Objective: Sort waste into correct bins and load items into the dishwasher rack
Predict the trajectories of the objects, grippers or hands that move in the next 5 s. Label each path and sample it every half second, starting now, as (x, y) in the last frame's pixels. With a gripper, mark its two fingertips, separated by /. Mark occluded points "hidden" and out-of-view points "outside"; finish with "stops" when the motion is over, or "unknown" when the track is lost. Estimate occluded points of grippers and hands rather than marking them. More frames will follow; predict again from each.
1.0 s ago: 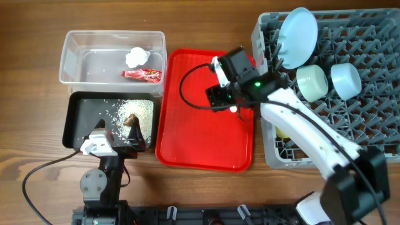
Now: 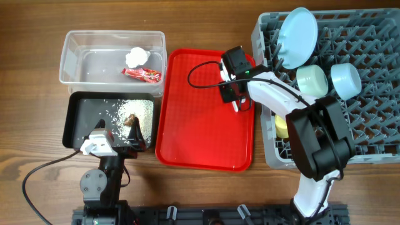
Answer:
white plastic fork: hidden (239, 81) (239, 81) (239, 81) (244, 81) (256, 80) (269, 80) (274, 80) stops
white plastic spoon: (229, 89) (256, 68) hidden hidden (270, 72) hidden hidden hidden hidden hidden hidden
robot's right gripper: (230, 93)/(231, 93) (260, 66)/(261, 66) (252, 70)/(270, 65) (228, 76)/(243, 72) (233, 87)/(235, 86) (252, 60)/(253, 60) (267, 60)/(283, 58) (264, 88)/(303, 70) (291, 104)/(337, 89) (293, 117)/(332, 114) (282, 115)/(317, 110)

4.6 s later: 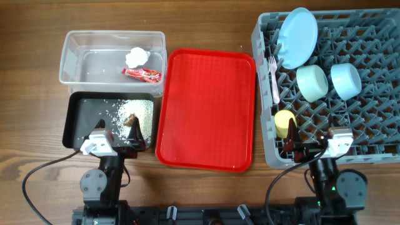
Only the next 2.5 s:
robot's right gripper: (291, 118)/(328, 116) (280, 115)/(314, 110) stops

